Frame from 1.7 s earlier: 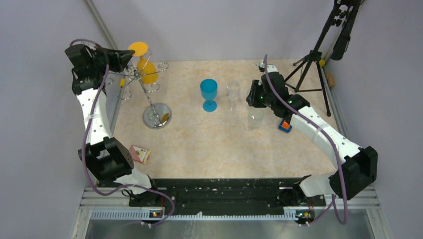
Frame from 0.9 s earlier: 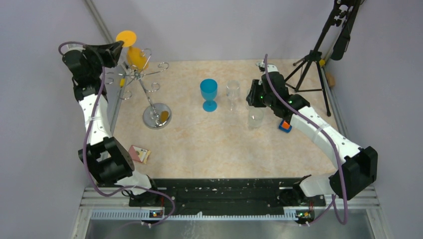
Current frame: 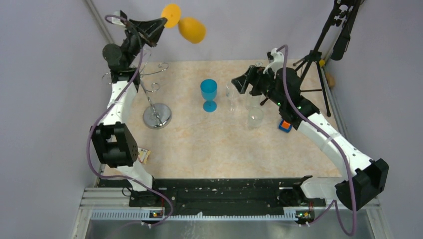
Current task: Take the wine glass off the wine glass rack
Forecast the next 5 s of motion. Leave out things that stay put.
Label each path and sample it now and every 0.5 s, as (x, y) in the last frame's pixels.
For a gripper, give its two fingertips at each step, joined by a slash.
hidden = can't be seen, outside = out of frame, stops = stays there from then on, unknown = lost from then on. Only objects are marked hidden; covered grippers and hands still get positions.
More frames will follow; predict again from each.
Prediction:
orange wine glass: (185, 25) (198, 34) (204, 39) (207, 41) (217, 49) (228, 64) (226, 91) (235, 106) (238, 113) stops
robot's left gripper: (164, 18)/(164, 18) (179, 30)/(179, 30) (178, 34)/(178, 34) (178, 32)/(175, 30) (192, 48)/(183, 34) (181, 47)/(180, 34) (149, 45)/(155, 32) (134, 56)/(143, 42) (131, 59)/(141, 45) (127, 61)/(136, 46) (112, 61)/(121, 45)
robot's right gripper: (233, 79)/(248, 79) (225, 53)/(232, 55) (224, 50)/(224, 49) (222, 52)/(222, 52) (232, 47)/(232, 47) (233, 70)/(234, 70) (231, 93)/(231, 93) (233, 111)/(234, 110) (233, 114)/(233, 113) (230, 118)/(233, 116) (222, 114)/(230, 107)

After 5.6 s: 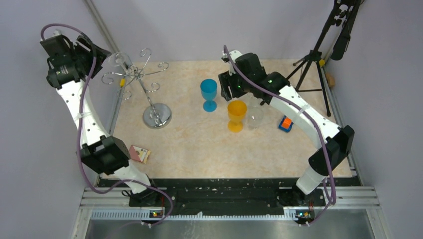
clear flute wine glass: (124, 65) (124, 65) (124, 65) (124, 65) (123, 61) (122, 57) (124, 62) (114, 56) (104, 51) (122, 27) (165, 22)
robot's left gripper: (102, 65)/(110, 53) (110, 69)/(117, 57) (113, 63)/(115, 59) (113, 57)/(113, 57) (110, 50)/(110, 50) (113, 47)/(113, 47) (114, 52)/(114, 52) (105, 60)/(105, 60) (90, 39)/(90, 39) (86, 4)/(86, 4) (155, 3)/(155, 3)

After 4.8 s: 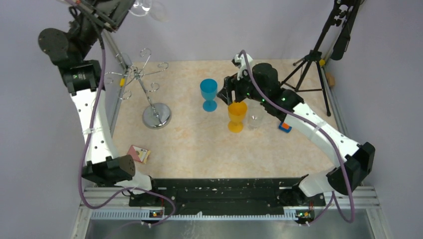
clear flute wine glass: (149, 10) (198, 48) (209, 68) (208, 73) (211, 65) (228, 44) (234, 37) (230, 38) (228, 41) (226, 45) (214, 60)
robot's left gripper: outside (193, 32)/(193, 32) (199, 55)/(199, 55) (199, 61)/(199, 61) (200, 62)/(198, 55) (198, 64)/(197, 54) (196, 55)/(192, 50) (197, 54)/(191, 48) (196, 52)/(194, 50) (197, 50)/(197, 50) (194, 57)/(194, 57)
robot's right gripper: (218, 94)/(229, 87) (221, 74)/(232, 62) (208, 76)/(218, 61) (202, 74)/(206, 66) (202, 61)/(203, 60) (236, 26)/(237, 25) (243, 22)/(244, 22) (239, 23)/(239, 23) (235, 26)/(235, 26) (230, 38)/(233, 38) (243, 60)/(252, 57)

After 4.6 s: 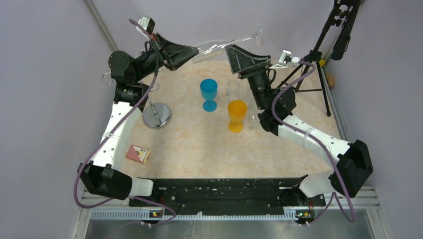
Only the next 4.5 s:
clear flute wine glass: (226, 46) (209, 65) (198, 98) (202, 104) (205, 110) (208, 116) stops
robot's left gripper: (197, 49)/(197, 49) (191, 65)/(191, 65) (184, 95)/(184, 95) (206, 98)/(206, 98) (208, 106)/(208, 106) (211, 110)/(211, 110) (207, 105)/(218, 107) (191, 85)/(211, 89) (147, 105)/(168, 109) (125, 131)/(144, 134)
robot's right gripper: (228, 45)/(233, 44) (250, 60)/(261, 58) (253, 69)/(265, 70) (261, 69)/(273, 71) (265, 71)/(277, 74) (266, 74)/(277, 78) (267, 80)/(279, 85) (273, 91)/(290, 94) (294, 103)/(318, 103) (313, 112)/(338, 111)

